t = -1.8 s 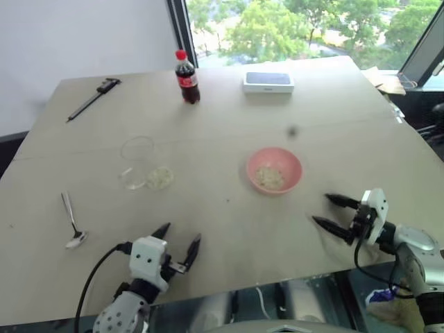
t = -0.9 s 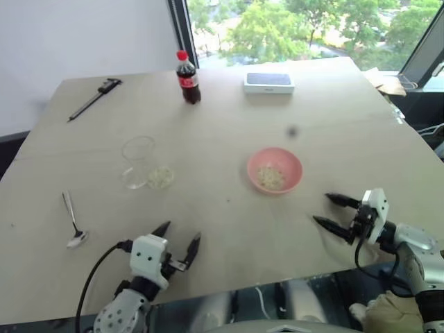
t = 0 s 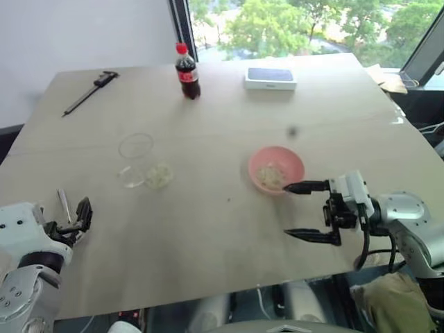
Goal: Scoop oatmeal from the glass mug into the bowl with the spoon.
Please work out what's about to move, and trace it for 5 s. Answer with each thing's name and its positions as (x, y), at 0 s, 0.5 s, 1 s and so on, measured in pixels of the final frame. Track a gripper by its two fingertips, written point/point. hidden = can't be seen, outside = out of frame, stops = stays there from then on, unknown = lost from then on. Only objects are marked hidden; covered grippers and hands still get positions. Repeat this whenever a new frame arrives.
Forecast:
metal spoon: (73, 222) (68, 220) (67, 223) (74, 213) (123, 160) (180, 142) (225, 162) (237, 163) (236, 160) (235, 162) (236, 157)
left gripper: (42, 207)/(87, 197) (46, 221)/(79, 213) (58, 221)/(73, 218) (73, 212)/(78, 211) (122, 157)/(126, 158) (180, 139)/(184, 141) (226, 160)/(229, 163) (238, 161)/(240, 164) (236, 159)/(239, 163) (235, 161)/(237, 164) (222, 159)/(231, 172)
right gripper: (282, 188)/(283, 231) (281, 176)/(280, 219) (281, 173)/(280, 215) (281, 166)/(278, 206) (277, 140)/(270, 172) (258, 130)/(250, 147) (233, 136)/(226, 138) (228, 133)/(223, 133) (232, 130)/(229, 129) (233, 133)/(231, 131) (236, 127)/(235, 126)

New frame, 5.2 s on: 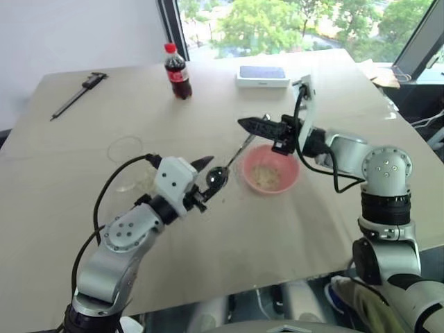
metal spoon: (237, 153) (257, 139) (270, 128) (271, 123) (273, 120) (274, 120) (273, 119) (266, 114) (230, 111) (234, 151) (232, 150)
clear glass mug: (137, 164) (137, 164) (137, 164) (137, 164) (136, 165) (135, 165) (141, 171) (160, 161) (205, 152) (221, 155) (222, 156)
left gripper: (214, 156)/(227, 177) (161, 139)/(196, 157) (69, 178)/(119, 174) (75, 181)/(120, 178) (82, 180)/(118, 178) (92, 177)/(115, 177) (106, 169)/(112, 169) (127, 155)/(132, 155) (182, 137)/(186, 140) (201, 137)/(205, 141) (203, 137)/(206, 141)
right gripper: (239, 122)/(237, 121) (264, 110)/(263, 108) (279, 99)/(277, 97) (282, 91)/(280, 90) (284, 88)/(283, 86) (285, 88)/(284, 87) (284, 87)/(282, 85) (277, 80)/(275, 78) (231, 72)/(230, 70) (223, 128)/(221, 132) (223, 124)/(222, 126)

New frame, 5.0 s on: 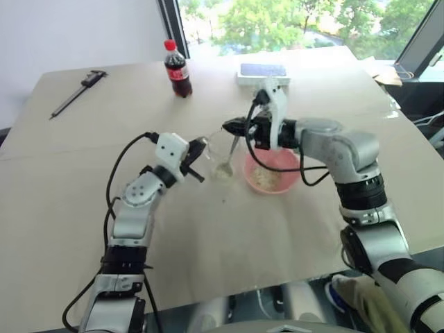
metal spoon: (232, 150) (240, 134) (246, 121) (249, 119) (254, 118) (268, 114) (273, 114) (282, 106) (303, 137) (295, 139) (276, 78)
clear glass mug: (222, 156) (225, 153) (227, 150) (229, 149) (230, 148) (233, 147) (234, 147) (234, 146) (223, 143) (223, 141) (228, 146)
left gripper: (203, 137)/(206, 141) (206, 132)/(210, 135) (208, 129)/(211, 133) (210, 128)/(213, 131) (211, 127)/(215, 131) (213, 126)/(217, 129) (214, 126)/(218, 128) (214, 125)/(218, 128) (199, 126)/(203, 128) (198, 124)/(203, 126) (204, 130)/(208, 133)
right gripper: (223, 124)/(222, 126) (238, 104)/(236, 104) (245, 90)/(243, 91) (248, 88)/(246, 89) (257, 88)/(256, 89) (280, 84)/(278, 85) (291, 85)/(289, 86) (307, 76)/(305, 77) (318, 106)/(316, 107) (289, 113)/(285, 117) (291, 35)/(289, 35)

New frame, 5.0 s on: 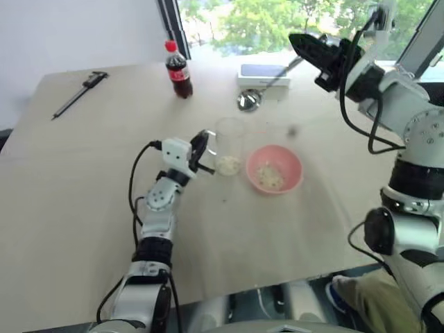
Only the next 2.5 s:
metal spoon: (276, 78) (251, 126) (240, 141) (228, 157) stops
clear glass mug: (228, 146) (230, 150) (226, 153) (221, 157) stops
left gripper: (204, 130)/(208, 133) (207, 134)/(211, 137) (200, 136)/(209, 141) (189, 139)/(206, 147) (168, 177)/(191, 189) (149, 214)/(178, 230)
right gripper: (291, 35)/(289, 35) (254, 94)/(252, 94) (258, 86)/(249, 88) (266, 72)/(249, 75) (306, 123)/(291, 135) (345, 174)/(331, 196)

